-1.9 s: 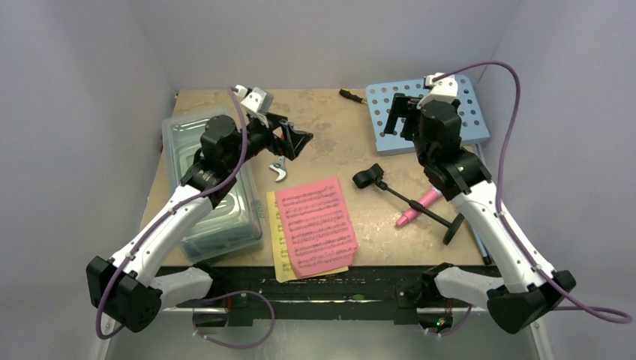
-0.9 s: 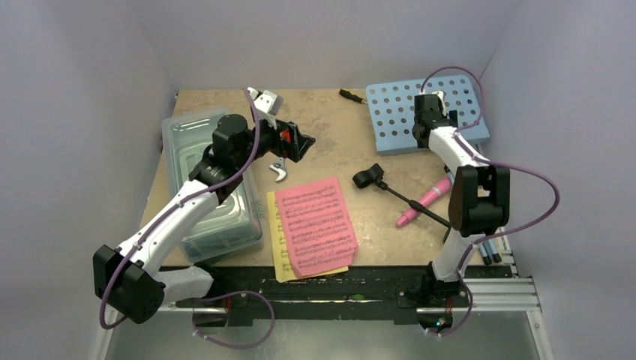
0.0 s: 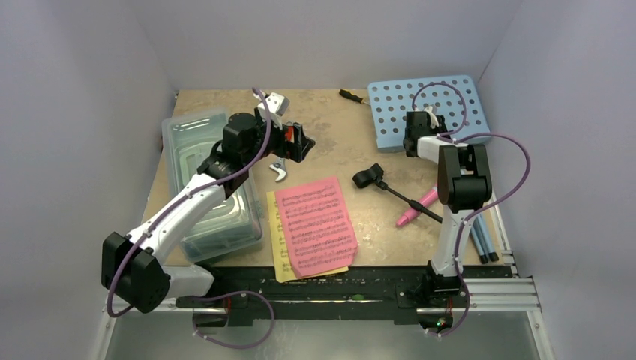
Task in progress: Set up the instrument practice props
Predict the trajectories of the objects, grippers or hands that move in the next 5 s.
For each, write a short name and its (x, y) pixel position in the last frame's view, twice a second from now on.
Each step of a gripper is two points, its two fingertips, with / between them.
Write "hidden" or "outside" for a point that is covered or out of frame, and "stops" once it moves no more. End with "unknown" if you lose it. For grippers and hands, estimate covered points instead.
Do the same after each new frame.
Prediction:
light blue music stand: (438, 140) (436, 135) (432, 127) (430, 121) (422, 136) (421, 140) (421, 140) (421, 139) (420, 138) (419, 134) (419, 121)
black microphone stand: (408, 203) (406, 204) (402, 206) (394, 214) (388, 217) (380, 221) (375, 225) stops
pink toy microphone: (423, 202) (423, 202) (423, 202) (423, 202) (423, 202) (423, 201) (423, 201) (422, 200) (422, 199) (426, 206) (437, 222)
robot's left gripper: (290, 129)/(314, 141) (290, 129)/(315, 142) (290, 132)/(314, 144) (290, 133)/(315, 145) (291, 135)/(315, 146) (294, 138)/(318, 148) (297, 140)/(320, 149) (300, 143)/(322, 152) (301, 143)/(323, 152) (321, 156)/(339, 163) (378, 194)/(400, 206)
robot's right gripper: (450, 151)/(457, 149) (447, 151)/(454, 149) (446, 145)/(454, 145) (440, 133)/(448, 134) (435, 89)/(435, 89) (429, 96)/(454, 103) (410, 142)/(437, 147) (414, 165)/(441, 171) (418, 169)/(429, 170) (406, 168)/(418, 173) (398, 158)/(407, 167)

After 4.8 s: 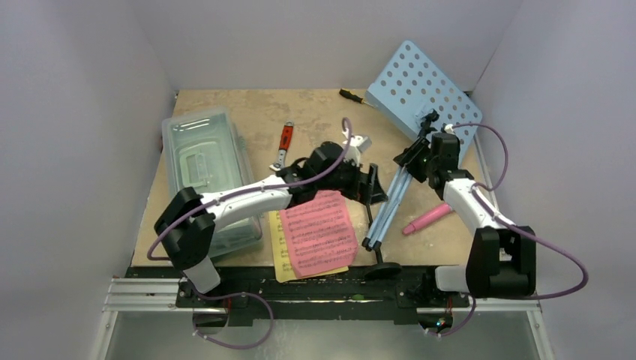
light blue music stand: (417, 122) (423, 117) (423, 108) (427, 103) (404, 117) (391, 147) (391, 149) (391, 148) (391, 135) (379, 113) (368, 100)
pink toy microphone: (433, 216) (444, 234) (453, 254) (455, 271) (457, 272) (459, 272) stops
robot's left gripper: (366, 187)/(386, 197) (382, 198)/(400, 209) (385, 199)/(396, 207) (372, 194)/(383, 203) (353, 188)/(364, 196) (354, 187)/(355, 188) (357, 187)/(358, 187) (355, 186)/(355, 187) (348, 177)/(360, 185) (372, 127)/(395, 140) (370, 126)/(396, 140)
robot's right gripper: (396, 158)/(405, 166) (398, 159)/(405, 167) (395, 151)/(400, 158) (388, 157)/(394, 162) (387, 145)/(403, 155) (417, 128)/(436, 145) (443, 144)/(457, 163) (434, 142)/(440, 154) (431, 122)/(431, 122) (412, 86)/(412, 86) (391, 78)/(391, 78)

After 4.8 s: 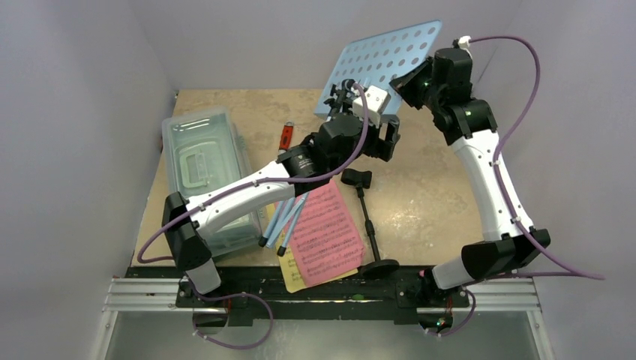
light blue music stand: (359, 106) (378, 92) (364, 68) (353, 56) (354, 45) (381, 46) (393, 50) (392, 53) (390, 54) (393, 55) (401, 59)
robot's left gripper: (374, 121)/(399, 134) (350, 121)/(377, 135) (334, 119)/(364, 128) (313, 102)/(343, 104) (304, 90)/(333, 90) (322, 73)/(347, 75) (359, 79)/(389, 87) (325, 112)/(347, 119) (345, 120)/(354, 126) (353, 122)/(354, 123) (354, 124)/(355, 124)
robot's right gripper: (395, 80)/(395, 80) (404, 64)/(404, 64) (407, 21)/(407, 21) (390, 14)/(390, 14) (388, 3)/(388, 3) (414, 48)/(414, 48) (419, 61)/(419, 61) (415, 63)/(415, 63) (415, 63)/(415, 63) (418, 65)/(418, 65) (428, 69)/(438, 67)

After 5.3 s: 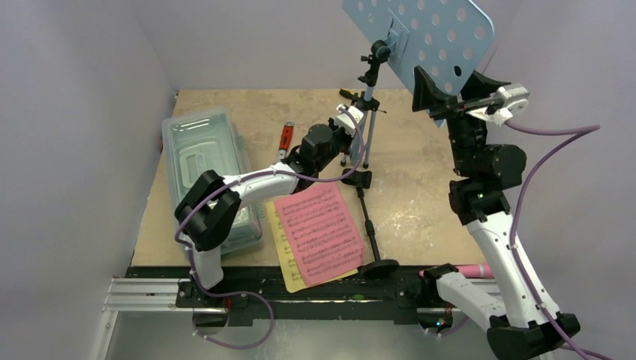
light blue music stand: (407, 63) (407, 63) (405, 59) (402, 57) (402, 57) (405, 55) (404, 54) (400, 54) (404, 52) (407, 50) (412, 47)
robot's right gripper: (419, 66)/(453, 58) (430, 92)/(468, 92) (417, 154)/(448, 153) (377, 172)/(401, 170) (370, 134)/(387, 131) (366, 122)/(380, 120) (371, 118)/(374, 118) (374, 117)/(376, 116) (373, 121)/(375, 120) (380, 120)/(382, 119) (390, 119)/(392, 119)

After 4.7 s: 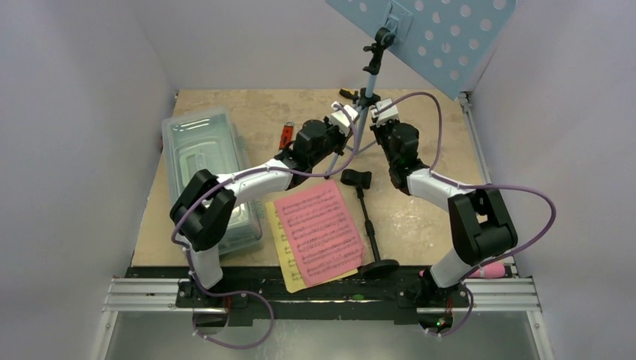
light blue music stand: (408, 50) (414, 45) (421, 42) (431, 38) (441, 37) (449, 40) (450, 41) (450, 41) (450, 40) (443, 38) (437, 35)
robot's left gripper: (349, 129)/(350, 129) (352, 127)/(353, 128) (356, 129)/(357, 129) (362, 130)/(363, 131) (367, 132)/(368, 133) (372, 136)/(373, 137) (373, 135)/(373, 136) (373, 135)/(374, 136) (373, 135)/(374, 136) (363, 142)/(369, 147) (333, 138)/(344, 146)
robot's right gripper: (383, 119)/(386, 118) (392, 119)/(395, 118) (396, 119)/(399, 119) (408, 120)/(411, 119) (416, 122)/(420, 122) (421, 137)/(443, 139) (406, 139)/(435, 146) (383, 118)/(403, 130) (378, 111)/(387, 118) (375, 111)/(377, 113) (367, 109)/(369, 109)

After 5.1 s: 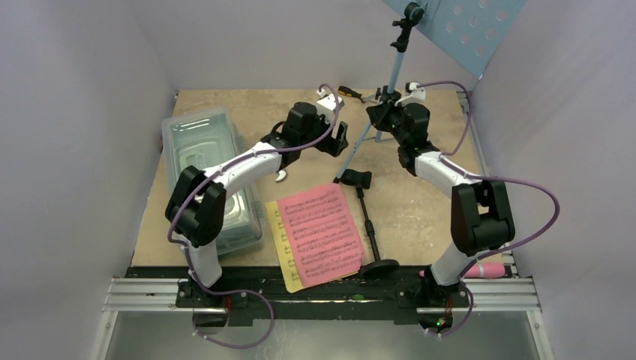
light blue music stand: (435, 34) (438, 35) (437, 34) (432, 34) (424, 33) (402, 37) (383, 34) stops
robot's left gripper: (330, 132)/(347, 142) (357, 99)/(368, 98) (374, 98)/(380, 100) (380, 98)/(383, 100) (381, 94)/(383, 95) (371, 96)/(373, 98) (358, 101)/(361, 105) (351, 114)/(371, 126) (344, 107)/(349, 95) (359, 108)/(359, 98) (361, 98)/(360, 90)

